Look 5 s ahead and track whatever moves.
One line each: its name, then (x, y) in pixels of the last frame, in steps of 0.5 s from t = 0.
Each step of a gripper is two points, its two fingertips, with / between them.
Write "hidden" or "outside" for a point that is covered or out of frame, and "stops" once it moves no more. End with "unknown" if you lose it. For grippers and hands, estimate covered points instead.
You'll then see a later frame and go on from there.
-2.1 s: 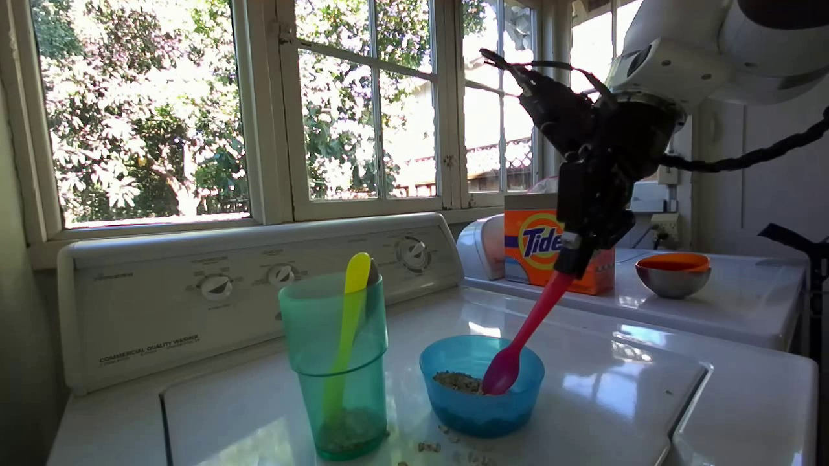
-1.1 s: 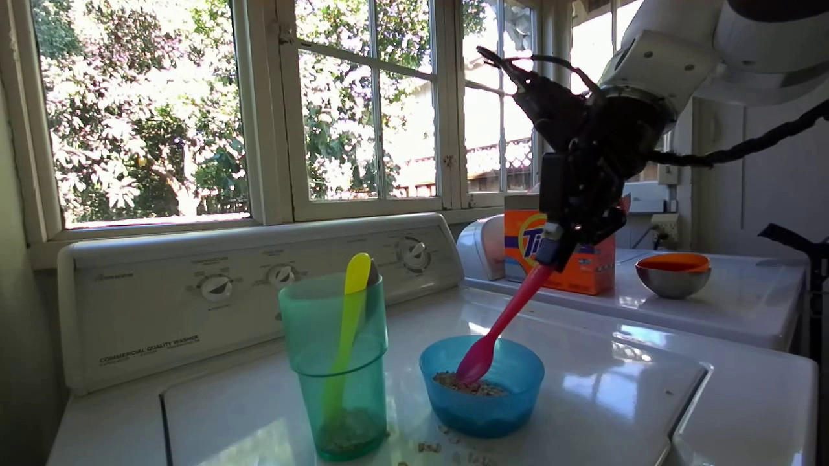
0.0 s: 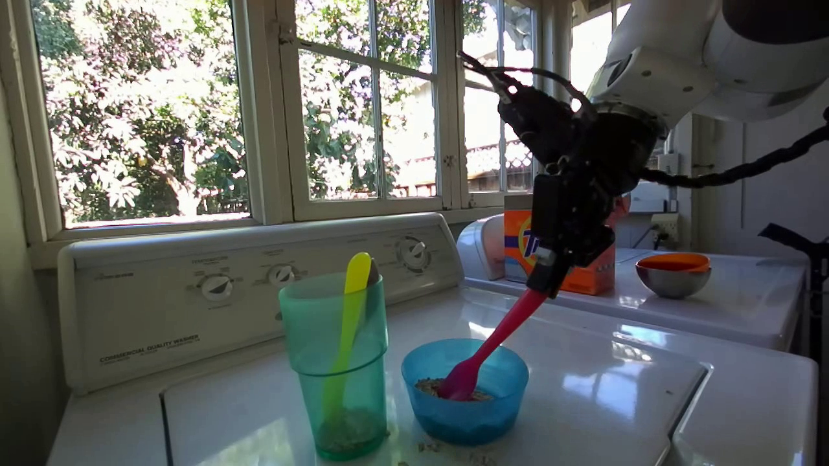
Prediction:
pink plastic spoon: (490, 346) (472, 354) (464, 360) (455, 351) (445, 339) (451, 334) (471, 332) (468, 311) (460, 274) (450, 242) (427, 216)
blue plastic bowl: (465, 390) (445, 392) (435, 391) stops
gripper: (537, 294)/(542, 298) (518, 317)/(523, 321) (515, 328)/(521, 333) (510, 315)/(515, 321) (505, 302)/(509, 309) (519, 309)/(523, 315) (538, 301)/(541, 308) (536, 282)/(539, 289) (529, 246)/(532, 254) (523, 215)/(526, 223) (502, 184)/(504, 193)

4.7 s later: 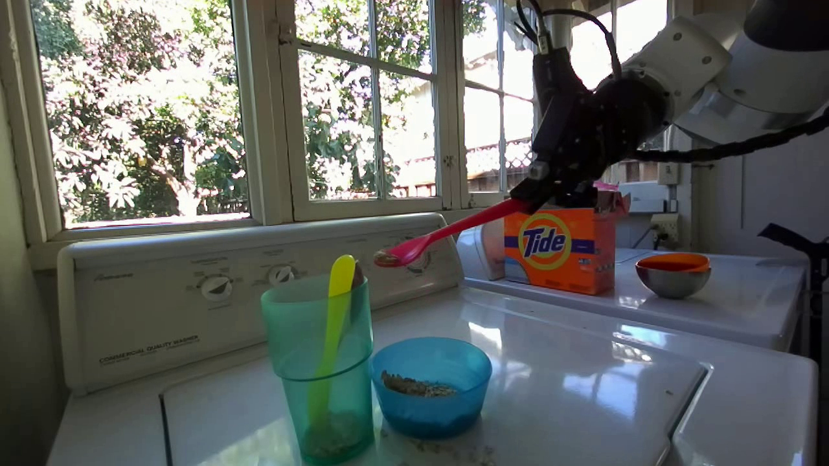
pink plastic spoon: (447, 232) (418, 207) (402, 220) (388, 235) (374, 238) (361, 231) (354, 214) (404, 197) (496, 242) (481, 282) (466, 319)
gripper: (518, 204)/(521, 213) (492, 179)/(494, 188) (466, 181)/(469, 190) (453, 195)/(458, 202) (448, 199)/(453, 205) (437, 176)/(440, 179) (422, 161)/(426, 164) (457, 151)/(461, 155) (544, 189)/(547, 193) (560, 245)/(564, 249) (523, 272)/(528, 277)

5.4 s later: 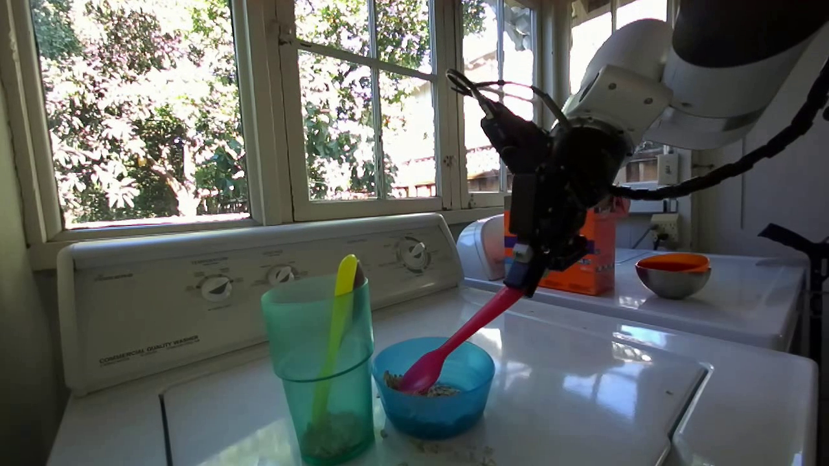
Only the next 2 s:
pink plastic spoon: (459, 338) (462, 353) (462, 356) (470, 370) (469, 370)
gripper: (515, 293)/(520, 298) (514, 313)/(519, 318) (511, 316)/(517, 323) (508, 317)/(536, 352) (512, 267)/(544, 310)

